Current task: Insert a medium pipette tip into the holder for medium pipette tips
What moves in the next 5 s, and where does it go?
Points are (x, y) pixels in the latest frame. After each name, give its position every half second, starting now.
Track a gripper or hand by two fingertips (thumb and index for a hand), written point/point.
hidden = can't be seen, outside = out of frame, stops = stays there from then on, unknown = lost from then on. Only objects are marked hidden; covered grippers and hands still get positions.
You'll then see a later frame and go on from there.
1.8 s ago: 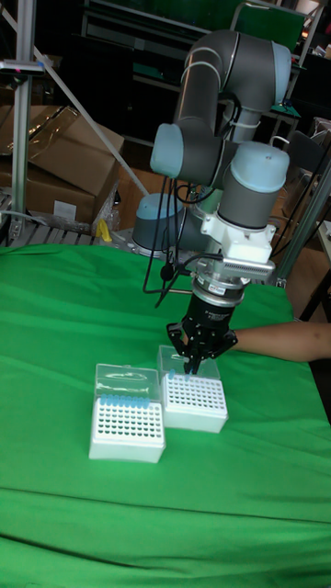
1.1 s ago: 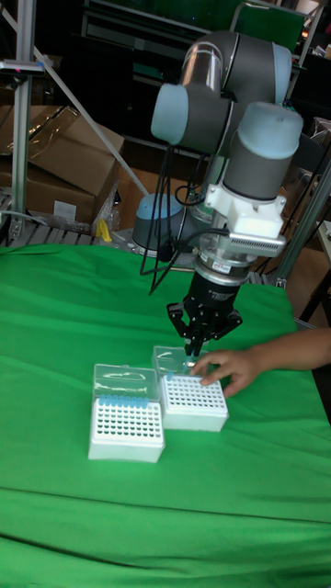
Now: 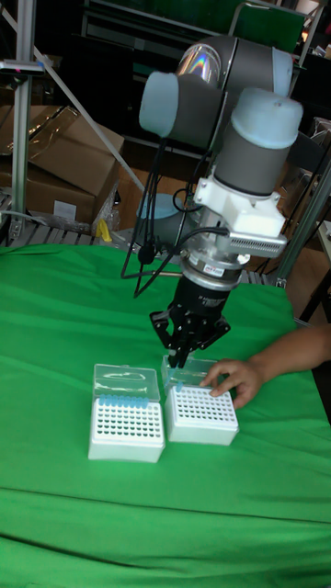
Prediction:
blue pipette tip: (171, 375) (163, 387) (158, 396) (157, 398) (155, 398) (151, 393) (148, 395) (145, 399) stops
blue pipette tip: (179, 387) (179, 388) (180, 389) (181, 391) (182, 393) (182, 393) (182, 393) (182, 393) (180, 393) (177, 394) (177, 395)
black two-finger gripper: (172, 367)/(180, 368) (164, 379)/(172, 380) (159, 388)/(167, 389) (159, 391)/(167, 392) (157, 390)/(165, 391) (153, 385)/(162, 386) (151, 383)/(162, 383) (148, 383)/(162, 382) (159, 384)/(173, 383) (172, 386)/(186, 386) (175, 390)/(187, 390)
human hand: (233, 408)/(212, 394) (233, 407)/(212, 394) (234, 406)/(213, 395) (235, 406)/(215, 396) (236, 406)/(216, 397) (236, 406)/(216, 397) (236, 406)/(216, 397) (236, 406)/(216, 397) (233, 404)/(213, 396) (228, 402)/(210, 395) (229, 402)/(211, 396)

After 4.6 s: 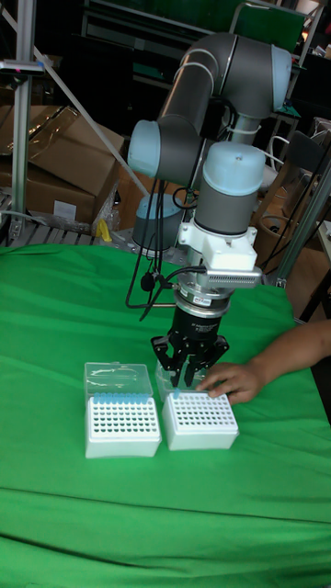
blue pipette tip: (145, 399) (145, 399) (145, 399) (145, 399) (145, 399) (145, 399) (145, 399) (145, 399) (145, 400) (147, 403) (149, 405)
blue pipette tip: (176, 394) (177, 396) (179, 397) (179, 397) (179, 391) (178, 385) (176, 381) (170, 385) (165, 388) (164, 392) (162, 396)
white tip box with clear lid: (197, 407) (198, 408) (199, 410) (200, 411) (199, 411) (199, 411) (201, 412) (208, 417) (213, 421) stops
black two-finger gripper: (175, 386)/(188, 386) (174, 391)/(187, 391) (174, 396)/(185, 395) (174, 398)/(184, 397) (175, 389)/(184, 389) (176, 380)/(185, 381) (176, 374)/(184, 375) (170, 377)/(179, 378) (166, 380)/(174, 381) (164, 384)/(172, 385) (162, 389)/(171, 389)
human hand: (228, 401)/(209, 395) (229, 402)/(211, 396) (230, 403)/(213, 398) (231, 404)/(214, 399) (231, 404)/(215, 399) (230, 404)/(215, 400) (223, 400)/(208, 396) (188, 381)/(170, 377) (161, 366)/(141, 361) (168, 370)/(146, 362) (174, 374)/(151, 363)

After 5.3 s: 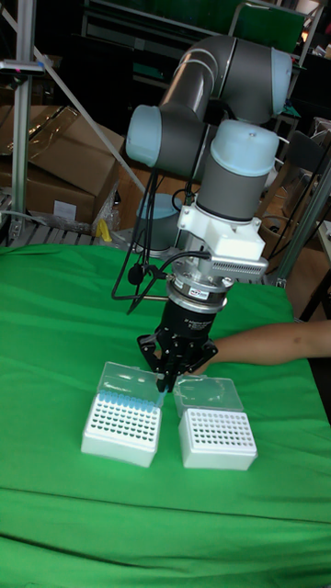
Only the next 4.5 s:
blue pipette tip: (161, 399) (161, 401) (160, 403) (159, 406) (157, 409) (155, 412) stops
black two-finger gripper: (161, 391)/(170, 392) (160, 394)/(169, 394) (159, 397)/(168, 397) (158, 399)/(167, 400) (150, 388)/(162, 389) (141, 377)/(157, 377) (133, 359)/(147, 360) (128, 351)/(141, 353) (125, 350)/(137, 352) (124, 353)/(134, 354)

